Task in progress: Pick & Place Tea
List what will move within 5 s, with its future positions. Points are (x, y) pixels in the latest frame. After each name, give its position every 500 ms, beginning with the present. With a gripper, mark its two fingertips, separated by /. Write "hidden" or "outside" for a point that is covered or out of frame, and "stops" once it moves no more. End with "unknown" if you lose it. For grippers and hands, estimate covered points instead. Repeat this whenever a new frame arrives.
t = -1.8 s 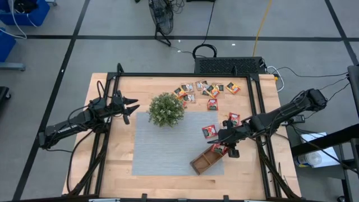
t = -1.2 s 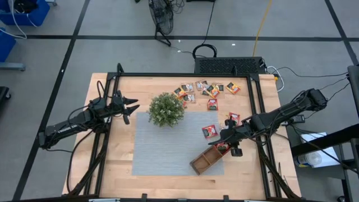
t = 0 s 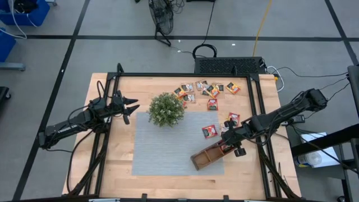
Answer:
robot's right gripper: (227, 144)/(226, 142) (226, 148)/(223, 141) (226, 147)/(223, 141) (223, 152)/(222, 148) (227, 151)/(227, 151) (228, 149)/(228, 149) (224, 146)/(224, 146) (223, 147)/(223, 147) (217, 147)/(217, 147) (209, 125)/(209, 125) (203, 121)/(203, 121)

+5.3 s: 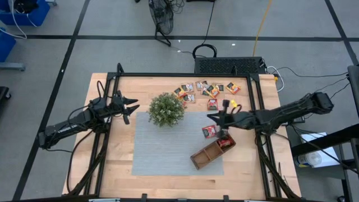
red tea packet: (213, 105) (213, 105) (213, 105) (213, 105) (213, 105) (213, 105) (213, 105) (215, 106) (217, 106) (218, 113) (218, 120)
yellow tea packet: (213, 91) (213, 91) (213, 91) (213, 91) (213, 91) hidden hidden hidden (211, 99) stops
robot's right gripper: (206, 115)/(206, 115) (215, 118)/(215, 118) (216, 119)/(216, 119) (216, 120)/(216, 120) (216, 106)/(216, 105) (211, 100)/(213, 94) (209, 103)/(212, 96) (212, 106)/(214, 99) (215, 106)/(216, 102) (216, 103)/(216, 103) (216, 102)/(216, 102)

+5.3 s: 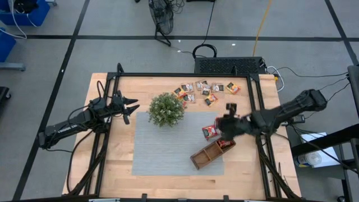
red tea packet: (219, 125) (224, 143) (225, 143) (224, 142) (223, 142) (223, 141) stops
robot's right gripper: (218, 119)/(218, 119) (222, 141)/(222, 141) (223, 138)/(223, 138) (224, 138)/(224, 138) (222, 143)/(222, 142) (221, 146)/(220, 143) (220, 147)/(220, 143) (223, 154)/(223, 154) (224, 146)/(224, 146) (224, 145)/(224, 145) (222, 145)/(222, 145)

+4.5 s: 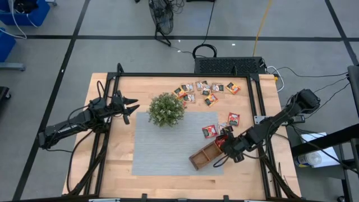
robot's right gripper: (224, 145)/(224, 145) (222, 145)/(222, 145) (220, 143)/(220, 143) (220, 146)/(220, 146) (225, 121)/(226, 120) (230, 117)/(236, 110) (230, 120)/(236, 114) (234, 122)/(241, 116) (237, 121)/(240, 119) (229, 115)/(230, 115) (234, 118)/(240, 114)

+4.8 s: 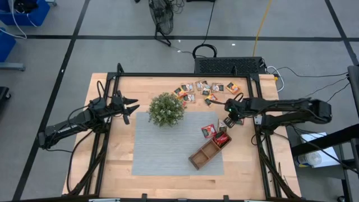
red tea packet: (238, 119) (238, 118) (238, 117) (238, 116) (233, 116) (227, 116) (223, 130) (223, 139) stops
robot's right gripper: (231, 116)/(233, 114) (236, 118)/(246, 114) (237, 120)/(247, 119) (241, 120)/(247, 120) (238, 116)/(240, 115) (225, 114)/(226, 114) (222, 127)/(222, 126) (225, 142)/(225, 141) (222, 143)/(222, 142) (221, 140)/(221, 140) (220, 140)/(220, 138)

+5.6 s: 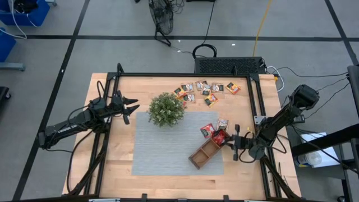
robot's right gripper: (220, 142)/(220, 141) (220, 145)/(220, 140) (219, 144)/(220, 138) (219, 139)/(221, 133) (220, 136)/(222, 130) (220, 138)/(221, 132) (219, 138)/(221, 132) (218, 127)/(221, 121) (204, 110)/(207, 105) (206, 124)/(207, 119) (204, 131)/(204, 130)

